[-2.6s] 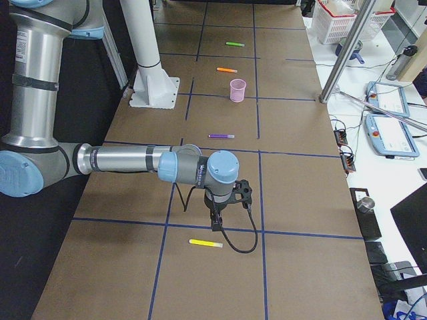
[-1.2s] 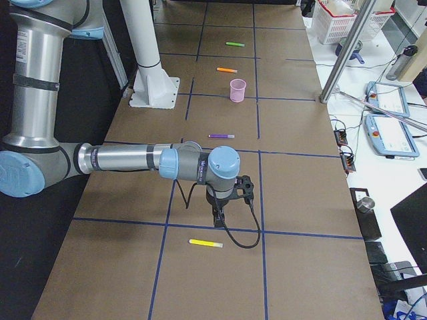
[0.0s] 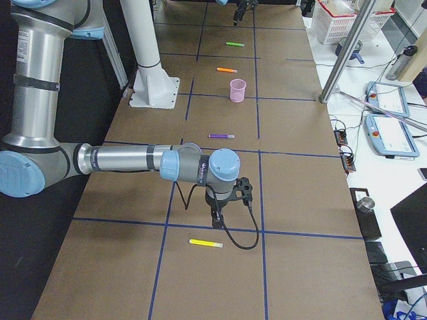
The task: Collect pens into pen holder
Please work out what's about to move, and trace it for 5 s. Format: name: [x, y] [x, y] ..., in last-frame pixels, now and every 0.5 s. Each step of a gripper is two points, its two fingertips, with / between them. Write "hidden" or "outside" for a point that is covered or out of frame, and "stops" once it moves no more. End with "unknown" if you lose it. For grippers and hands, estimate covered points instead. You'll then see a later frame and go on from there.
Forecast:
green pen: [235, 44] [235, 44] [235, 44] [235, 44] [235, 44] [235, 44] [236, 43] [241, 42] [246, 40] [245, 43] [243, 58]
robot's left gripper: [240, 22]/[235, 26] [240, 33]/[236, 38] [241, 37]/[237, 42] [238, 41]/[235, 46] [237, 42]/[234, 47] [237, 43]/[235, 47] [237, 44]/[236, 46] [241, 44]/[240, 45] [249, 41]/[247, 41] [246, 42]/[244, 43] [243, 58]/[241, 59]

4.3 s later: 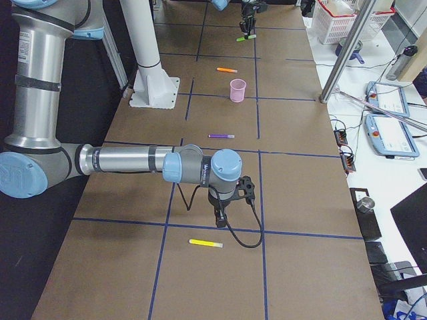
green pen: [246, 38] [244, 53] [241, 68] [242, 74] hidden hidden hidden hidden hidden hidden hidden
robot's left gripper: [248, 40]/[246, 41] [245, 51]/[243, 52] [242, 68]/[240, 70] [244, 73]/[242, 75] [245, 72]/[240, 77] [248, 66]/[240, 76] [255, 62]/[249, 70] stops
robot's right gripper: [215, 200]/[219, 222] [216, 199]/[220, 222] [216, 200]/[220, 222] [215, 201]/[219, 223] [215, 199]/[218, 222] [213, 203]/[217, 226] [209, 221]/[210, 244] [209, 229]/[206, 250] [212, 231]/[209, 250] [211, 232]/[208, 249] [210, 235]/[206, 250]

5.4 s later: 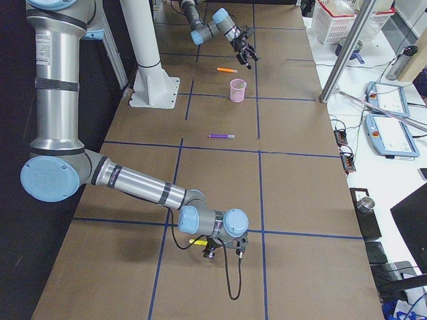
yellow pen: [206, 243] [206, 243] [207, 243] [223, 206] [239, 166] [247, 122] [246, 92] [246, 84] [245, 76] [244, 71] hidden
robot's right gripper: [209, 236]/[205, 251] [209, 238]/[206, 250] [211, 241]/[210, 245] [228, 219]/[227, 223] [244, 173]/[245, 177] [251, 117]/[252, 120] [246, 80]/[247, 83] [242, 66]/[242, 68] [244, 66]/[245, 68] [245, 70]/[245, 72] [243, 70]/[243, 74]

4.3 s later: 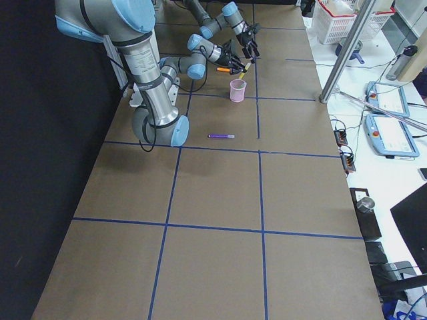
robot's left gripper: [258, 57]/[254, 64] [258, 57]/[254, 64] [258, 57]/[254, 64] [258, 57]/[254, 63] [252, 52]/[250, 59] [239, 54]/[237, 62] [233, 61]/[229, 68] [232, 63]/[228, 70] [231, 66]/[228, 73] [228, 69]/[226, 74] [228, 71]/[227, 73]
robot's right gripper: [246, 69]/[246, 72] [243, 71]/[243, 73] [243, 66]/[242, 75] [244, 68]/[243, 80] [252, 84]/[250, 95] [260, 88]/[259, 101] [262, 91]/[261, 106] [260, 94]/[259, 109] stops

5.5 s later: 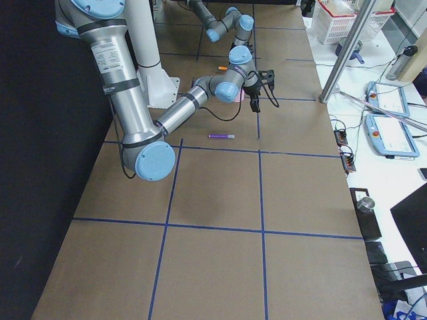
robot's left gripper: [230, 70]/[229, 71] [238, 63]/[237, 64] [244, 63]/[244, 64] [244, 73]/[244, 74] [244, 77]/[244, 77] [244, 77]/[244, 78] [243, 74]/[242, 78] [246, 68]/[246, 72] [252, 60]/[253, 63] [254, 53]/[255, 55] [254, 51]/[256, 54]
robot's right gripper: [259, 96]/[259, 111] [258, 98]/[258, 113] [258, 98]/[258, 114] [259, 99]/[258, 114] [258, 100]/[258, 115] [258, 99]/[258, 115] [258, 100]/[257, 116] [256, 105]/[254, 120] [243, 112]/[240, 127] [229, 122]/[227, 134] [222, 128]/[220, 138]

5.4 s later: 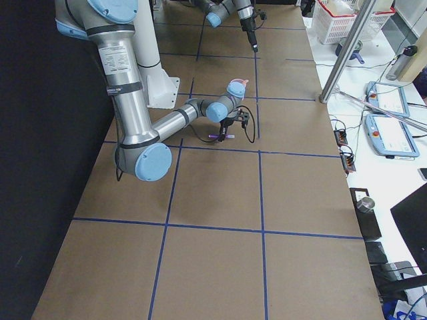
purple pen: [221, 136] [221, 136] [221, 136] [221, 135] [223, 130] [226, 122] [232, 101] [238, 81] [241, 69] stops
robot's right gripper: [221, 131]/[220, 141] [223, 131]/[222, 139] [224, 131]/[223, 139] [224, 133]/[223, 140] [224, 136]/[223, 138] [228, 121]/[228, 124] [238, 90]/[238, 93] [243, 72]/[244, 74] [243, 66]/[243, 68] [241, 66]/[242, 68] [240, 69]/[241, 71]

